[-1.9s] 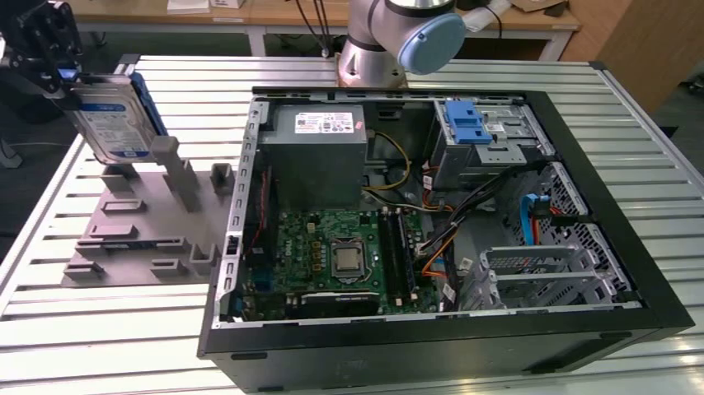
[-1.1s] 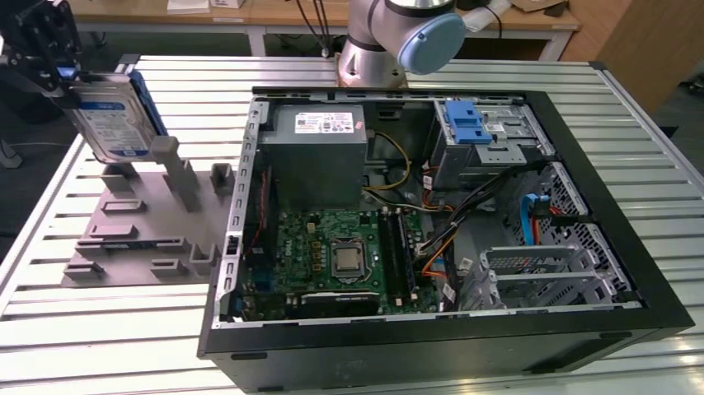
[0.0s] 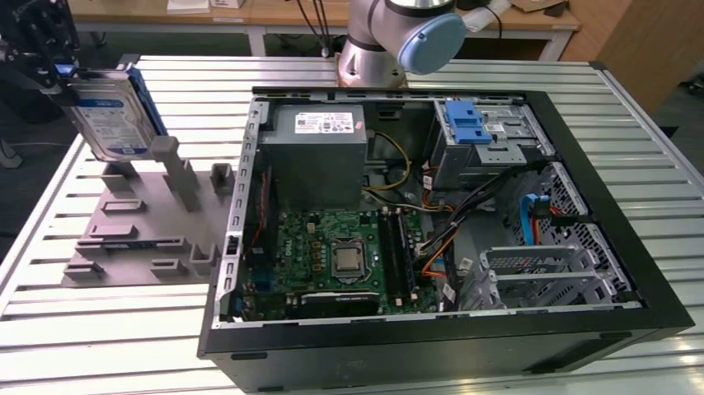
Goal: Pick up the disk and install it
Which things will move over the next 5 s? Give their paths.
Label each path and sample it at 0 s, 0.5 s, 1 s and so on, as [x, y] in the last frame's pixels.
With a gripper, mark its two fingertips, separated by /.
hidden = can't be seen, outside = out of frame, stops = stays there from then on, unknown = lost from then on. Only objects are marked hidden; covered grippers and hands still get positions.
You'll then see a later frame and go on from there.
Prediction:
hard disk in blue caddy: [114, 114] [114, 112] [113, 110] [112, 108] [111, 107] [110, 105] [109, 103] [109, 101] [108, 99] [106, 96] [105, 93]
gripper: [81, 94]/[72, 107] [80, 92]/[71, 106] [78, 90]/[70, 103] [77, 87]/[68, 101] [76, 86]/[67, 99] [75, 84]/[66, 98] [74, 82]/[65, 96] [72, 80]/[63, 93] [71, 78]/[61, 91] [69, 75]/[59, 88] [67, 71]/[57, 84]

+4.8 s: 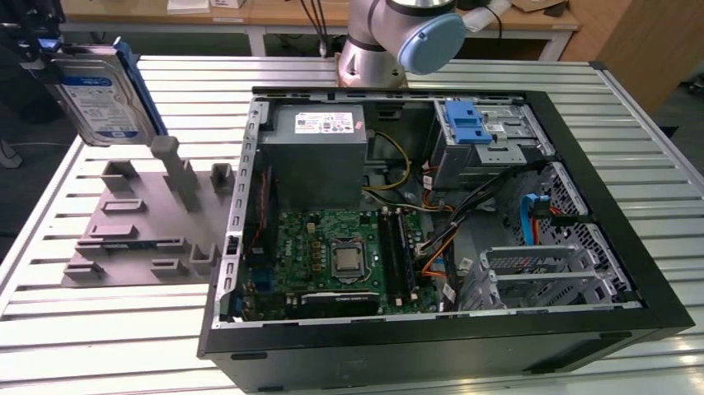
hard disk in blue caddy: [106, 94] [104, 91] [102, 88] [101, 84] [99, 81] [97, 78] [96, 75] [94, 72] [93, 69] [92, 66] [90, 63]
gripper: [68, 72]/[58, 86] [65, 69]/[55, 82] [63, 65]/[53, 78] [61, 61]/[50, 74] [58, 58]/[48, 71] [56, 54]/[46, 67] [54, 51]/[43, 64] [52, 48]/[41, 61] [50, 44]/[39, 58] [48, 41]/[37, 54] [46, 38]/[35, 51]

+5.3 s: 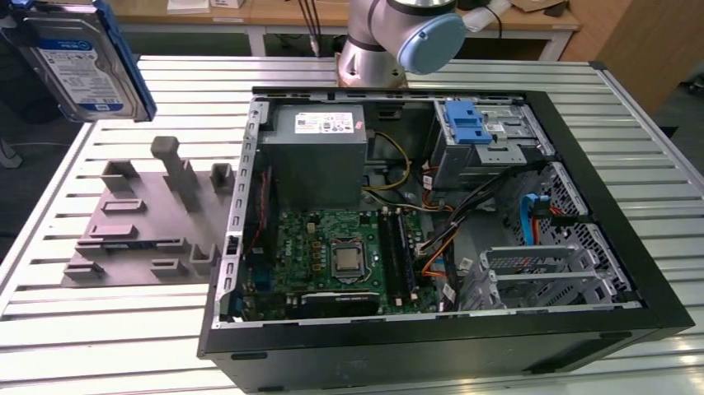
hard disk in blue caddy: [89, 61] [87, 58] [84, 54] [80, 47] [76, 39] [72, 33] [68, 27] [64, 20] [61, 14] [57, 8] [55, 5]
gripper: [45, 36]/[34, 49] [43, 32]/[31, 45] [40, 27]/[28, 40] [36, 21]/[24, 34] [29, 9]/[16, 22] [24, 2]/[11, 15] outside/[5, 5] outside outside outside outside

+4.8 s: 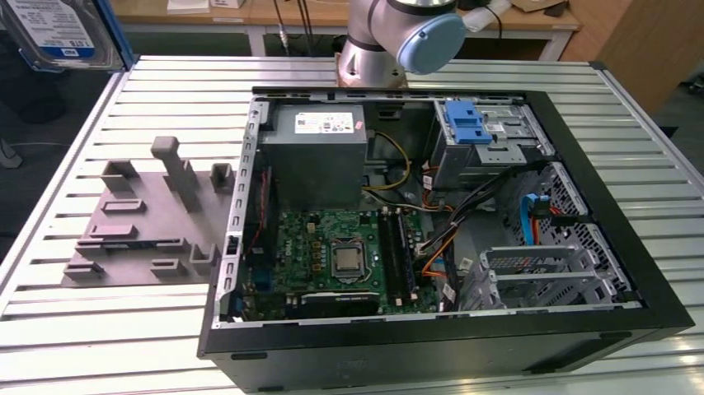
hard disk in blue caddy: [55, 5] [55, 5] [57, 5] [59, 5] [63, 5] [66, 5] [70, 5] [73, 5] [77, 5] [81, 5] [84, 5]

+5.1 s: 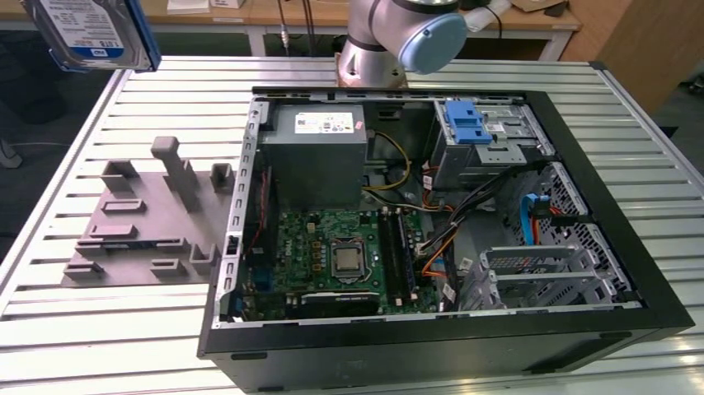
hard disk in blue caddy: [85, 5] [88, 5] [91, 5] [95, 5] [98, 5] [101, 5] [105, 5] [109, 5] [114, 5] [118, 5] [122, 5]

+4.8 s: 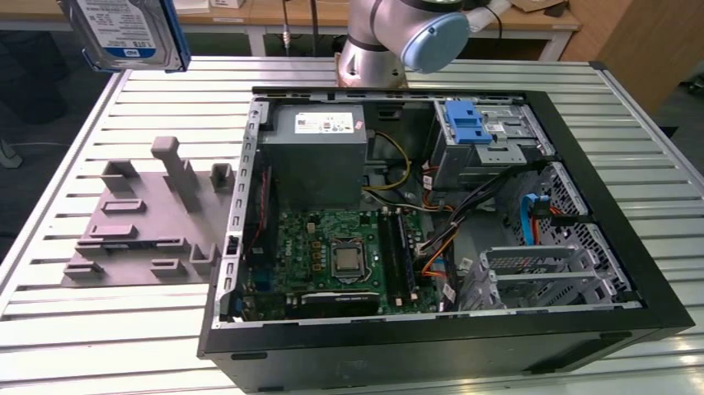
hard disk in blue caddy: [120, 5] [125, 5] [129, 5] [132, 5] [136, 5] [140, 5] [144, 5] [149, 5] [154, 5] [158, 5] [162, 6]

